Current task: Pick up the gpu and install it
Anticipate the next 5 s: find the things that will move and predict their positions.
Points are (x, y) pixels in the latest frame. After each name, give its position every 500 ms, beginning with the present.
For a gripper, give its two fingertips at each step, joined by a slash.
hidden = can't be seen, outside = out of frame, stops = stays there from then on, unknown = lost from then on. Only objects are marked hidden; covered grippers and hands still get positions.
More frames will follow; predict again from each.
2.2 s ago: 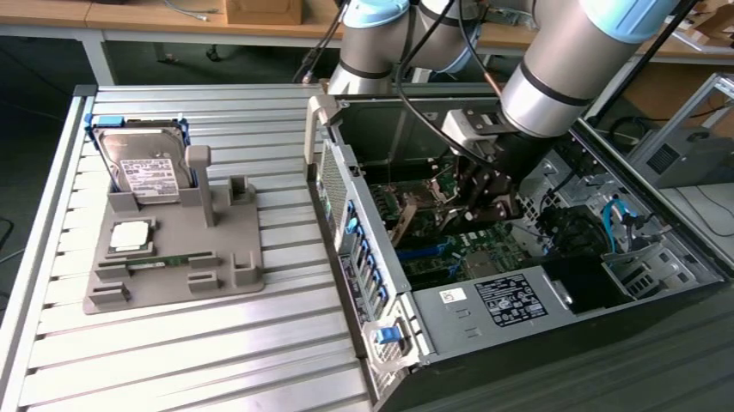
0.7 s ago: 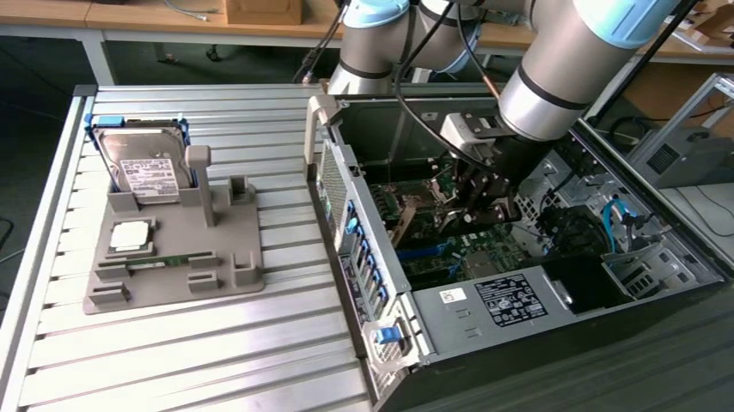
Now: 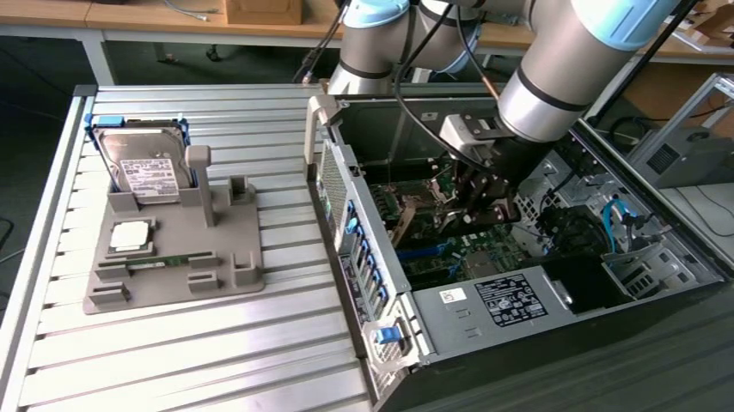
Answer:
graphics card: (453, 221) (453, 222) (452, 222) (451, 223) (448, 224) (446, 224) (444, 224) (441, 224) (438, 225) stops
gripper: (453, 214)/(458, 224) (453, 214)/(457, 224) (452, 215)/(456, 225) (450, 216)/(455, 226) (447, 217)/(451, 227) (443, 217)/(448, 228) (441, 218)/(446, 228) (437, 219)/(442, 229) (434, 220)/(439, 230) stops

